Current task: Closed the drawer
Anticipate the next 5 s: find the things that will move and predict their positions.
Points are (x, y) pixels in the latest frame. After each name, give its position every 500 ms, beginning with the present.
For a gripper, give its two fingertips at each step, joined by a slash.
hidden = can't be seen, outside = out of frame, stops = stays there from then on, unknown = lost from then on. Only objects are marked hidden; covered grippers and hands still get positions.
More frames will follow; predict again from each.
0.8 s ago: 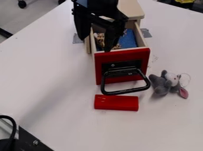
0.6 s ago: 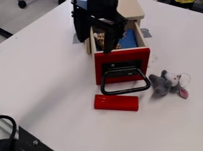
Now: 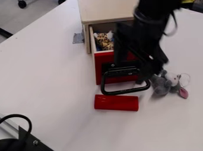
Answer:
red-fronted wooden drawer with black handle: (120, 58) (120, 58) (120, 58) (120, 58) (120, 58) (120, 58) (119, 56) (117, 52) (116, 50) stops
leopard plush toy: (107, 42) (107, 42) (107, 42) (107, 42) (107, 42) (107, 42) (106, 40) (104, 37) (104, 35) stops
blue block: (119, 41) (119, 41) (119, 41) (119, 41) (119, 41) (119, 41) (118, 40) (117, 36) (116, 34) stops
black robot gripper: (117, 64)/(138, 83) (122, 87)/(138, 113) (121, 96)/(133, 122) (118, 94)/(129, 120) (117, 94)/(129, 119) (120, 98)/(132, 124) (120, 97)/(131, 123) (115, 88)/(127, 110) (114, 77)/(126, 98) (111, 71)/(123, 92) (107, 68)/(119, 89)

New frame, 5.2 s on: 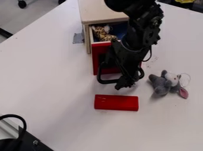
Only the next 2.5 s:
red-fronted wooden drawer with black handle: (115, 49) (114, 45) (113, 39) (111, 32) stops
leopard plush toy: (103, 34) (103, 31) (101, 26) hidden hidden hidden
black robot gripper: (105, 67)/(117, 89) (102, 66)/(113, 87) (100, 60)/(111, 79) (99, 51)/(111, 69) (100, 50)/(111, 68) (106, 46)/(119, 64)

